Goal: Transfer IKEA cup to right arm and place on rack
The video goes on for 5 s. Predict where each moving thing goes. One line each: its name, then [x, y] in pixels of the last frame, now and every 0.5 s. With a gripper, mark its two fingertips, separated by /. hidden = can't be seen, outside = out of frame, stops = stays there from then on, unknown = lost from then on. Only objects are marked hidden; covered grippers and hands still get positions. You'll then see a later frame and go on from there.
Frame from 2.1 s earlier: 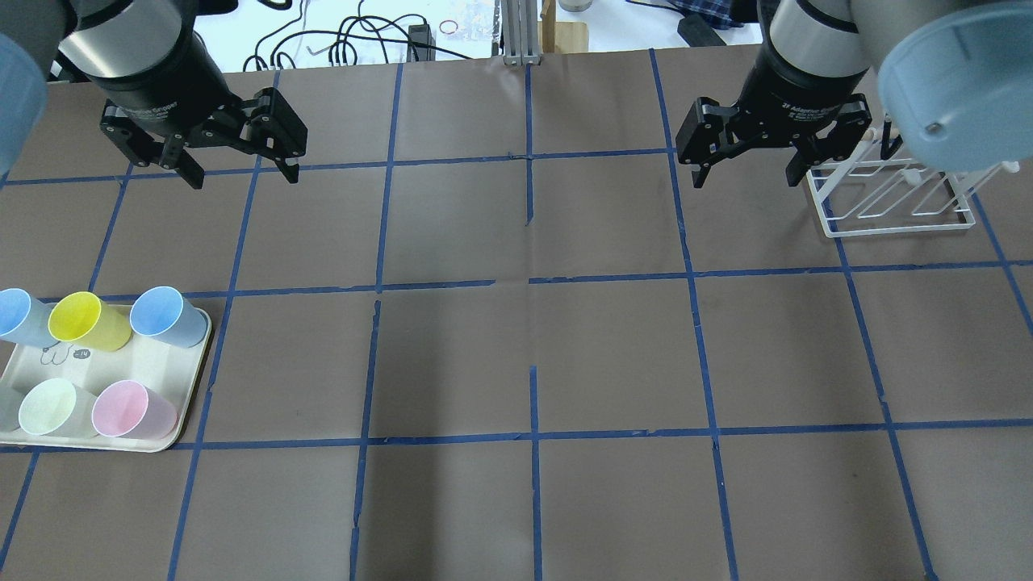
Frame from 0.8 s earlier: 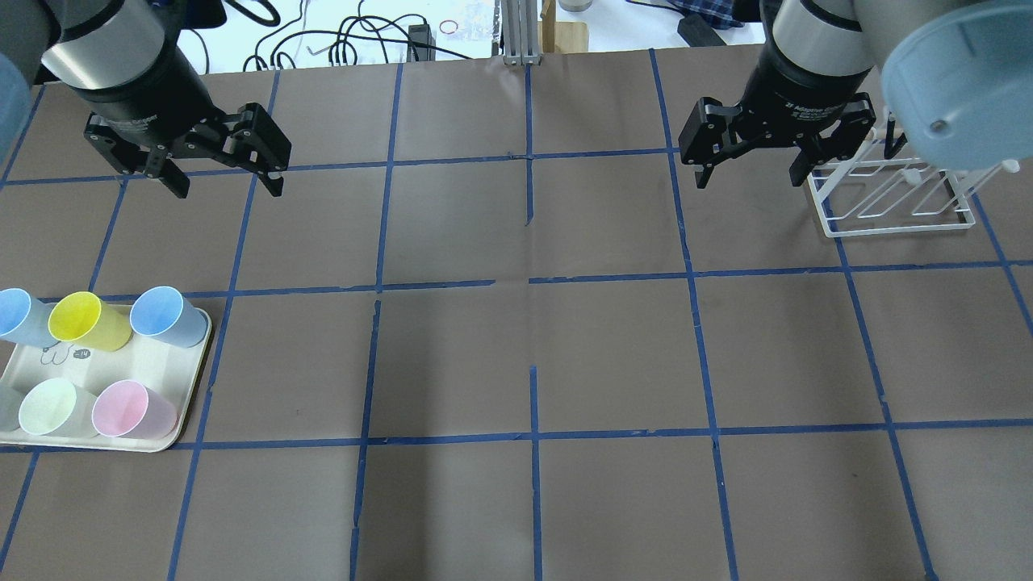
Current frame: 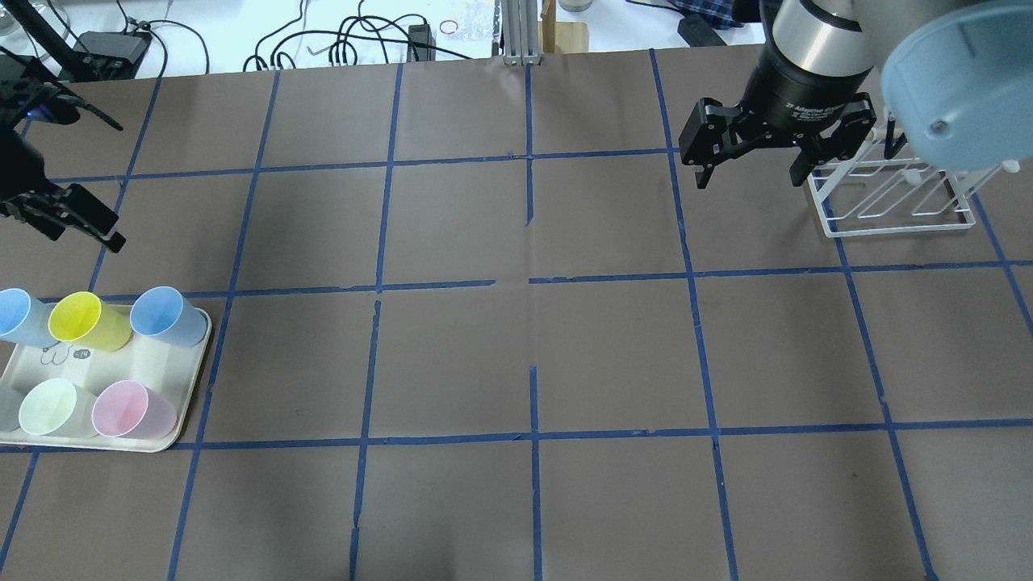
yellow plastic cup: [90, 323] [90, 323] [90, 323] [90, 323] [90, 323] [90, 323] [90, 323] [85, 307] [75, 279] [107, 214] [210, 177]
robot's left gripper: [64, 238]/[121, 249] [14, 256]/[61, 274] [21, 279]/[62, 299] [34, 287]/[73, 309] [46, 294]/[85, 316] [53, 296]/[87, 316] [62, 301]/[86, 315] [74, 307]/[76, 309] [48, 277]/[49, 278] [83, 199]/[83, 200] [217, 161]/[218, 161]
robot's right gripper: [704, 179]/[791, 177] [704, 178]/[791, 177] [704, 179]/[790, 177] [704, 179]/[790, 177] [703, 179]/[790, 178] [704, 180]/[790, 178] [704, 179]/[790, 177] [705, 179]/[791, 177] [704, 179]/[790, 177] [717, 183]/[806, 182] [767, 180]/[858, 193]

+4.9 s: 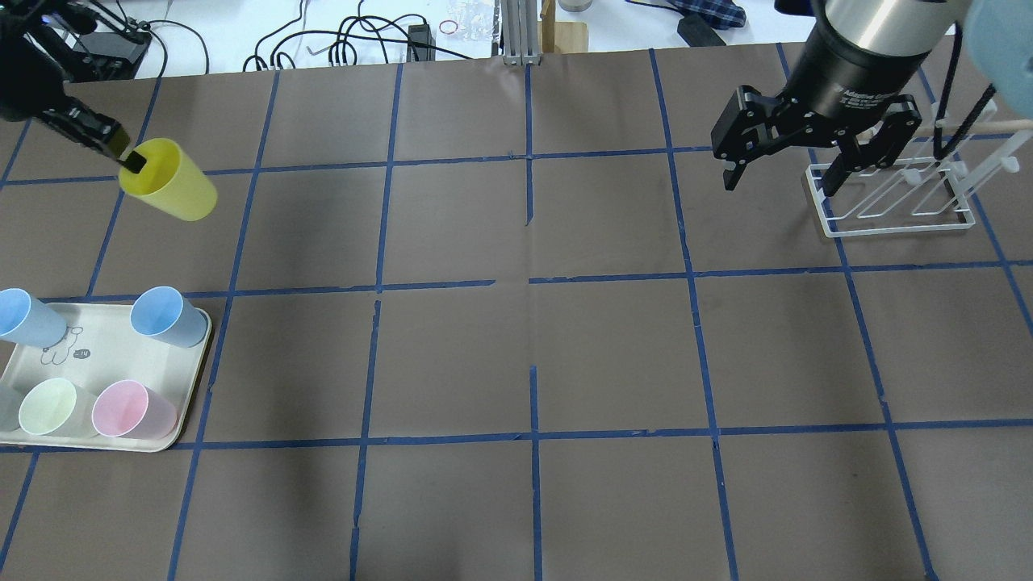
yellow plastic cup: [168, 179] [340, 170] [452, 148] [522, 130] [556, 118] [581, 110] [576, 102] [573, 97] [571, 94] [574, 85] [591, 72]
robot's left gripper: [182, 162]/[183, 162] [312, 176]/[313, 175] [442, 179]/[442, 178] [517, 154]/[517, 153] [562, 150]/[562, 148] [568, 145]/[568, 143] [565, 133]/[564, 132] [564, 132]/[564, 131] [564, 132]/[564, 131] [566, 140]/[562, 127] [559, 145]/[547, 112]
robot's right gripper: [747, 180]/[838, 190] [785, 180]/[871, 214] [719, 145]/[783, 214] [679, 106]/[726, 202] [662, 60]/[688, 154] [639, 43]/[659, 136] [600, 61]/[626, 156] [582, 52]/[607, 150] [574, 50]/[593, 134] [574, 51]/[590, 124] [582, 35]/[598, 108]

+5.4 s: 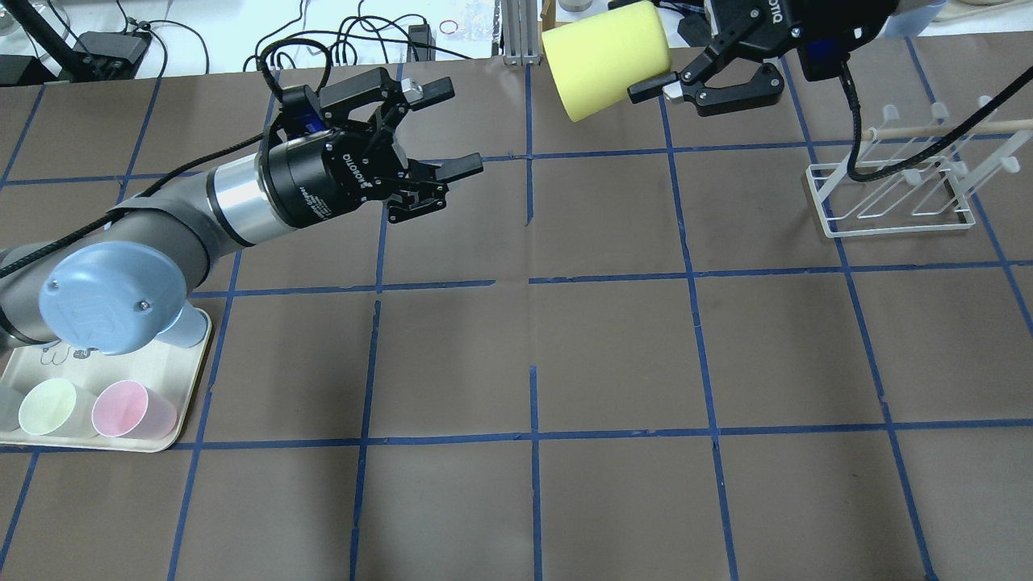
yellow plastic cup: [605, 60] [646, 116] [681, 175] [753, 187] [847, 180] [885, 171] [912, 162] [915, 163] [896, 180] [891, 189] [893, 190]
robot's left gripper: [490, 156]/[462, 86] [459, 203]/[447, 136] [435, 253]/[449, 202] [337, 261]/[386, 234] [252, 253]/[324, 249] [190, 214]/[279, 209] [199, 214]/[289, 206] [206, 211]/[296, 202] [199, 210]/[290, 202] [193, 200]/[284, 190] [190, 200]/[281, 190]
robot's right gripper: [610, 20]/[627, 94] [642, 81]/[672, 144] [673, 156]/[717, 197] [734, 164]/[783, 186] [840, 160]/[894, 168] [911, 138]/[967, 138] [909, 137]/[963, 136] [896, 146]/[947, 146] [890, 143]/[950, 141] [881, 120]/[959, 113] [808, 136]/[891, 127]

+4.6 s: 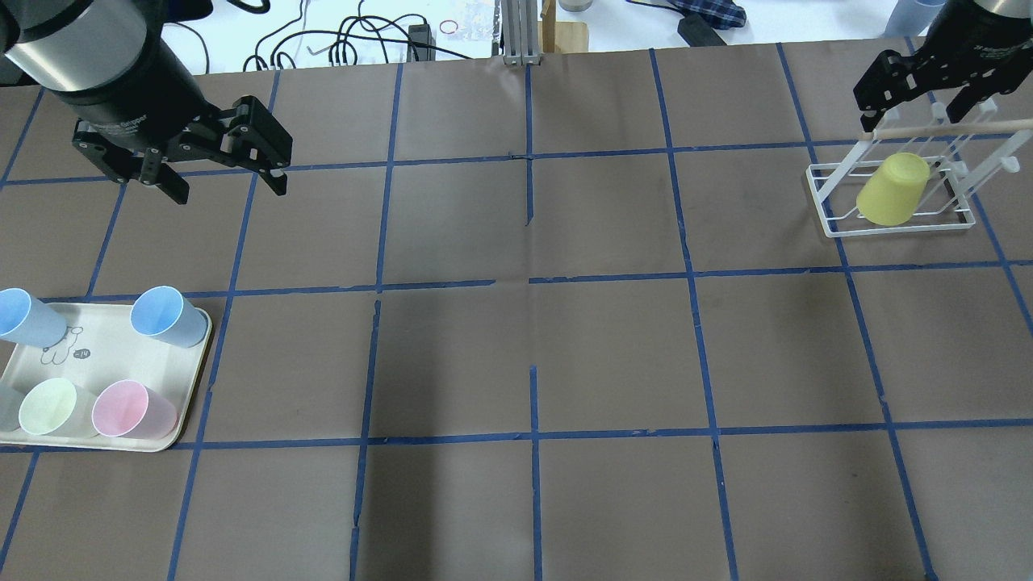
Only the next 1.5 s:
robot's right gripper: [873, 120]/[953, 112] [789, 140]/[874, 131] [714, 163]/[802, 156] [707, 166]/[794, 160]

